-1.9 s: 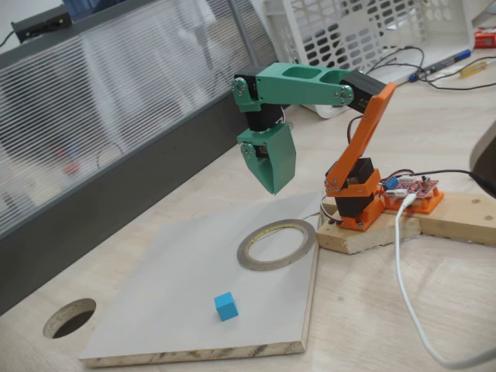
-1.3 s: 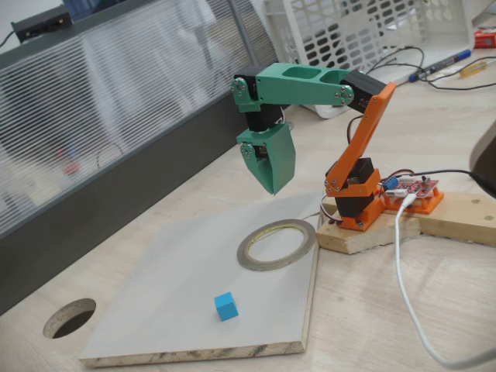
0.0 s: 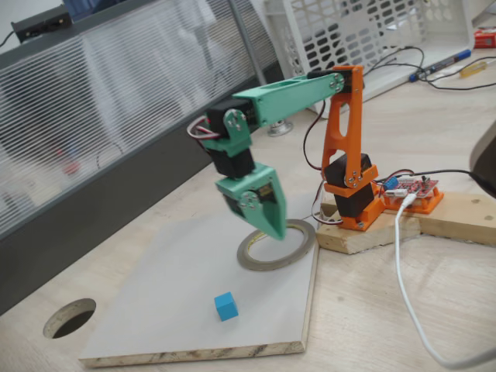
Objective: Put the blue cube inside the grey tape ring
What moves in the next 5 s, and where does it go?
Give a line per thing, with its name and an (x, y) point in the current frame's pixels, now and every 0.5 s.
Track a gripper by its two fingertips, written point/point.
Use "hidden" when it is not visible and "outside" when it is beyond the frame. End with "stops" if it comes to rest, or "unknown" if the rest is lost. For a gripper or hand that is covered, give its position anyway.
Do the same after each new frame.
gripper: (280, 259)/(279, 259) (238, 300)/(237, 300) (232, 299)/(225, 283) (230, 281)/(213, 245) (243, 284)/(223, 247) (245, 285)/(225, 248) (261, 302)/(236, 260) (262, 302)/(237, 260) (249, 332)/(238, 309) (243, 338)/(237, 325) (242, 339)/(238, 328)

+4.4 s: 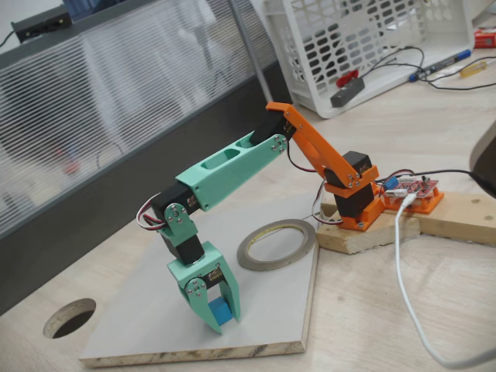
blue cube: (220, 311) (222, 309) (222, 309) (219, 304) (206, 283) (192, 251) (202, 224) (239, 219) (272, 218) (275, 225) (277, 232)
gripper: (243, 338)/(237, 324) (242, 339)/(238, 328) (242, 339)/(238, 328) (242, 339)/(238, 328) (216, 312)/(213, 303) (194, 272)/(199, 263) (202, 249)/(209, 241) (252, 238)/(258, 230) (276, 239)/(281, 231) (276, 239)/(281, 230) (276, 236)/(290, 211)

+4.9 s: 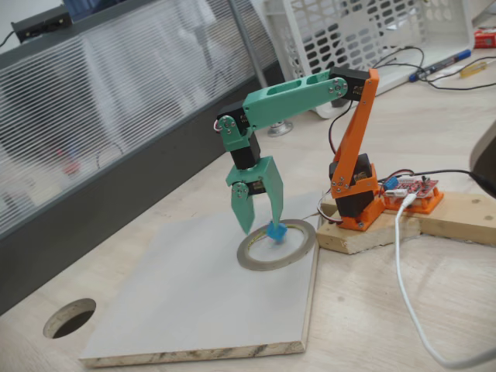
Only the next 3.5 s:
gripper: (277, 238)/(288, 219) (274, 231)/(294, 197) (273, 228)/(295, 195) (245, 220)/(265, 200) (256, 215)/(256, 215) (266, 212)/(266, 212) stops

